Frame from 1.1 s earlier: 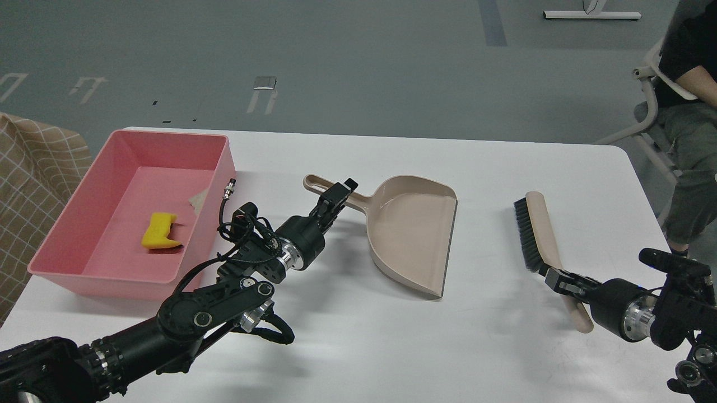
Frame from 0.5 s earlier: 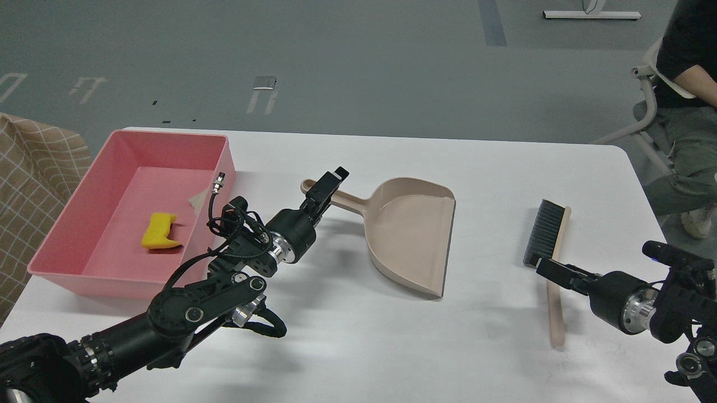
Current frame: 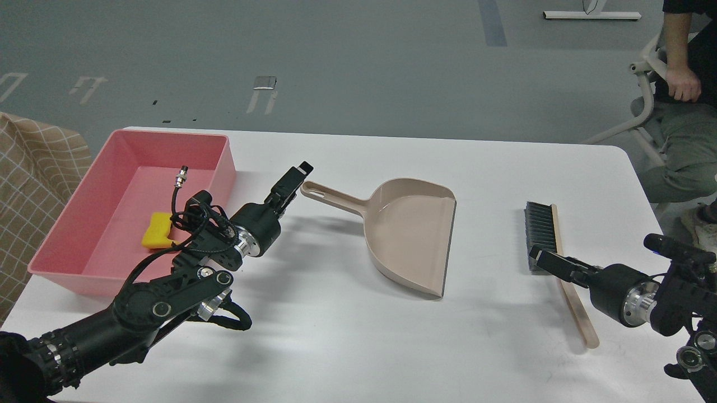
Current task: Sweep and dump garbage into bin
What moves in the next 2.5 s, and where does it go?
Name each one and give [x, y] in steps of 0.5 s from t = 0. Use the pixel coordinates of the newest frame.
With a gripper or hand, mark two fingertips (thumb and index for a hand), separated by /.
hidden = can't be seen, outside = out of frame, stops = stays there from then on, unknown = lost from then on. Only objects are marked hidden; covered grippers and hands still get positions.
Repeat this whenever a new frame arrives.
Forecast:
human hand: [670, 93]/[678, 100] [669, 92]/[677, 100] [699, 91]/[707, 100] [700, 101]/[708, 111] outside outside
robot's left gripper: [305, 160]/[291, 185] [301, 141]/[288, 166] [301, 111]/[289, 138] [303, 51]/[293, 83] outside/[321, 16] outside
robot's right gripper: [533, 248]/[568, 261] [533, 247]/[568, 260] [546, 212]/[580, 227] [602, 81]/[613, 113] outside/[615, 14] outside

